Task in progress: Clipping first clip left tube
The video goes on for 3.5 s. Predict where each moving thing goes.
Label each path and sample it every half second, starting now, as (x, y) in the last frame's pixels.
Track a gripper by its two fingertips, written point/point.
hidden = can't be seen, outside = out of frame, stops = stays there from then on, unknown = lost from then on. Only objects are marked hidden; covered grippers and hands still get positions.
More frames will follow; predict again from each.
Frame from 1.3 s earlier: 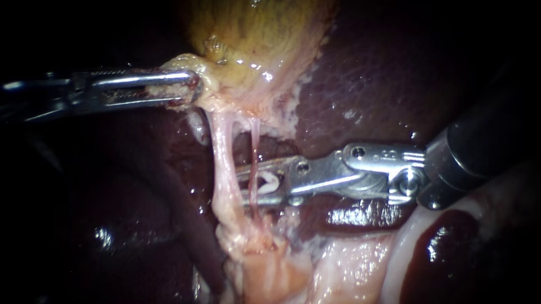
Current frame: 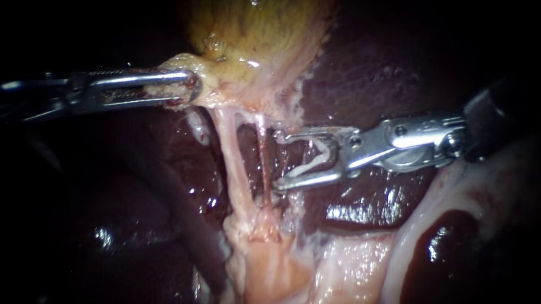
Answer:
white surgical clip: (305, 155) (309, 169) (312, 183) (292, 194) (274, 197) (253, 198) (236, 221) (228, 237)
thick pale pink tube: (235, 168) (235, 168) (234, 169) (233, 169) (232, 168) (231, 168) (228, 174) (223, 179)
right gripper: (276, 135)/(275, 186) (276, 149)/(276, 200) (277, 164)/(278, 215) (260, 174)/(259, 225) (246, 176)/(243, 225) (227, 177)/(223, 225) (205, 201)/(203, 250) (194, 220)/(192, 267)

